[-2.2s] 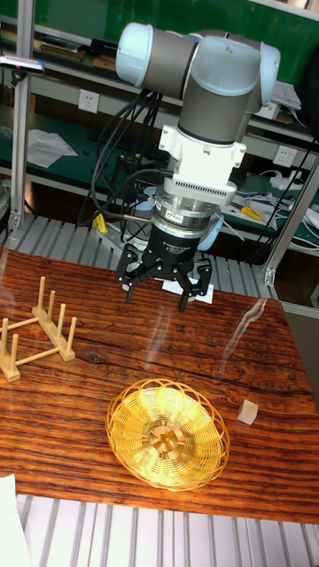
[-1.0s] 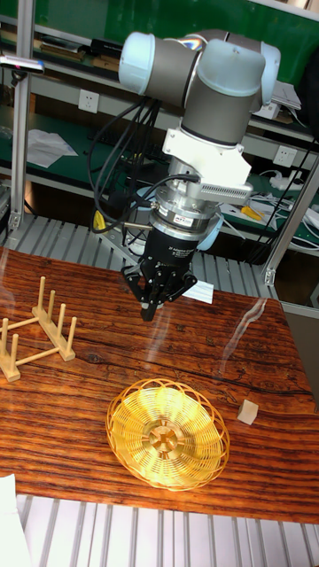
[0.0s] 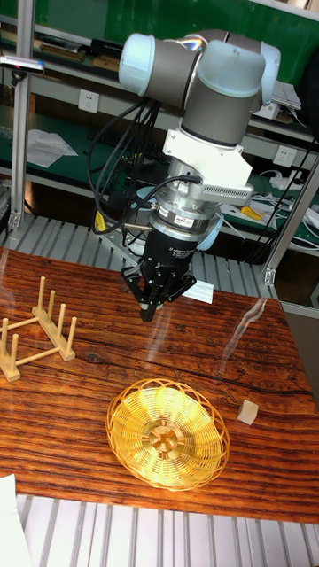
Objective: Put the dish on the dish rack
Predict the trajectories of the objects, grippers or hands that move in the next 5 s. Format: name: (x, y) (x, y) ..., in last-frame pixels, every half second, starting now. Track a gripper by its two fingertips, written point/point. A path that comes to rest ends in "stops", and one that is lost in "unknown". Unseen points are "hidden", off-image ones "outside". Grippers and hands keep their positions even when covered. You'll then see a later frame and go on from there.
black two-finger gripper: (144, 320)/(149, 320) (145, 319)/(149, 320) (146, 320)/(150, 320) (150, 324)/(154, 325) (159, 332)/(164, 333) (156, 331)/(161, 331) (152, 329)/(157, 330) (149, 329)/(154, 329) (146, 330)/(151, 331) (143, 331)/(148, 332) (142, 336)/(147, 337)

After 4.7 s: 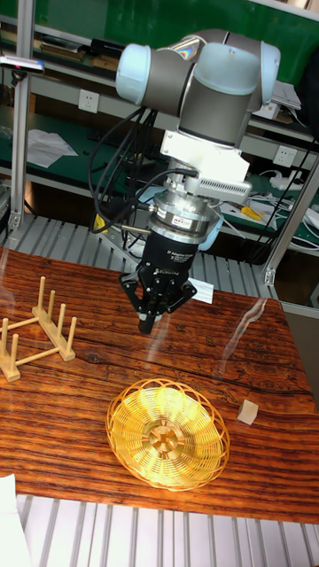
black two-finger gripper: (142, 332)/(147, 333) (142, 339)/(147, 340) (142, 347)/(146, 347) (140, 356)/(145, 356) (130, 373)/(139, 370) (120, 389)/(133, 384) (115, 398)/(131, 393) (113, 404)/(130, 398) (109, 412)/(128, 405) (104, 421)/(125, 412) (105, 425)/(122, 417)

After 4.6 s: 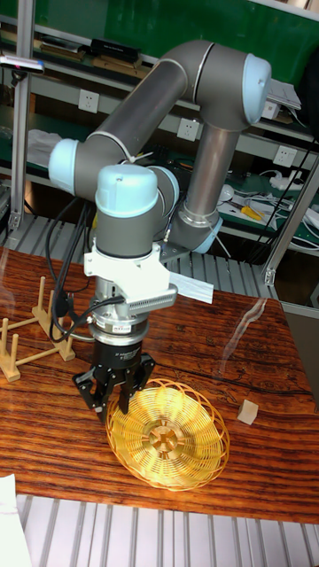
yellow woven basket dish: (168, 434) (169, 430) (169, 425) (166, 417) (158, 398) (149, 376) (137, 356) (126, 337) (115, 317) (105, 296) (95, 279)
black two-finger gripper: (103, 423)/(125, 413) (105, 425)/(121, 418) (108, 428)/(117, 424) (106, 425)/(112, 422) (107, 400)/(112, 398) (109, 367)/(114, 365) (104, 344)/(108, 343) (99, 322)/(103, 321) (92, 301)/(96, 300) (83, 281)/(87, 281) (75, 265)/(79, 266)

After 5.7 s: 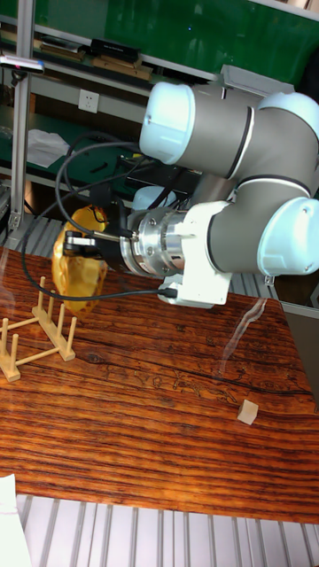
yellow woven basket dish: (80, 261) (67, 255) (53, 251) (41, 251) (28, 250) (24, 250) (20, 250) (16, 250) (14, 253) (12, 253) (11, 249)
black two-finger gripper: (64, 251)/(68, 252) (51, 242)/(54, 244) (38, 235)/(41, 237) (26, 231)/(29, 234) (14, 227)/(17, 231) (11, 225)/(14, 229) (8, 223)/(11, 226) (5, 221)/(8, 225) (3, 223)/(6, 227) (3, 222)/(6, 226) (4, 216)/(7, 220)

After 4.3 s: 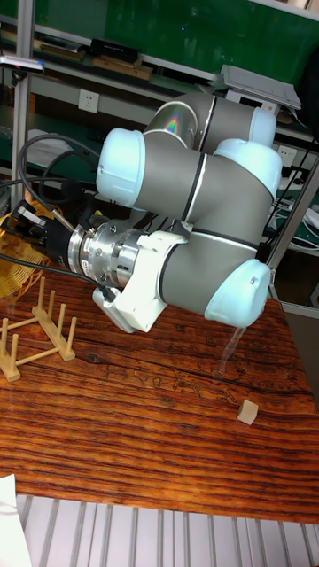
yellow woven basket dish: (12, 254) (11, 250) (10, 246) (9, 249) (9, 254) (8, 260) (10, 264) (12, 269) (13, 272) (14, 273) (16, 272)
black two-finger gripper: (2, 224)/(5, 228) (4, 219)/(6, 223) (5, 213)/(7, 217) (4, 215)/(7, 219) (4, 221)/(6, 225) (4, 226)/(6, 230) (6, 233)/(9, 237) (9, 241)/(11, 245) (10, 248)/(13, 251) (11, 251)/(14, 255) (13, 252)/(15, 256)

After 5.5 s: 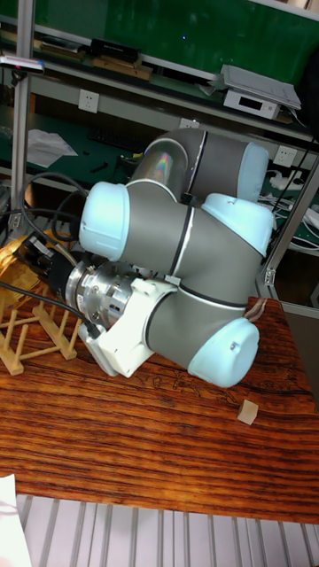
yellow woven basket dish: (18, 272) (15, 272) (12, 274) (15, 280) (22, 291) (29, 301) (31, 303) (33, 303) stops
black two-finger gripper: (14, 253)/(17, 257) (9, 253)/(11, 259) (3, 253)/(3, 261) (0, 258)/(3, 268) (0, 265)/(7, 277) (0, 273)/(11, 286) (18, 279)/(29, 290) (48, 287)/(57, 294) (78, 294)/(85, 297) (102, 300)/(107, 301) (130, 305)/(135, 306)

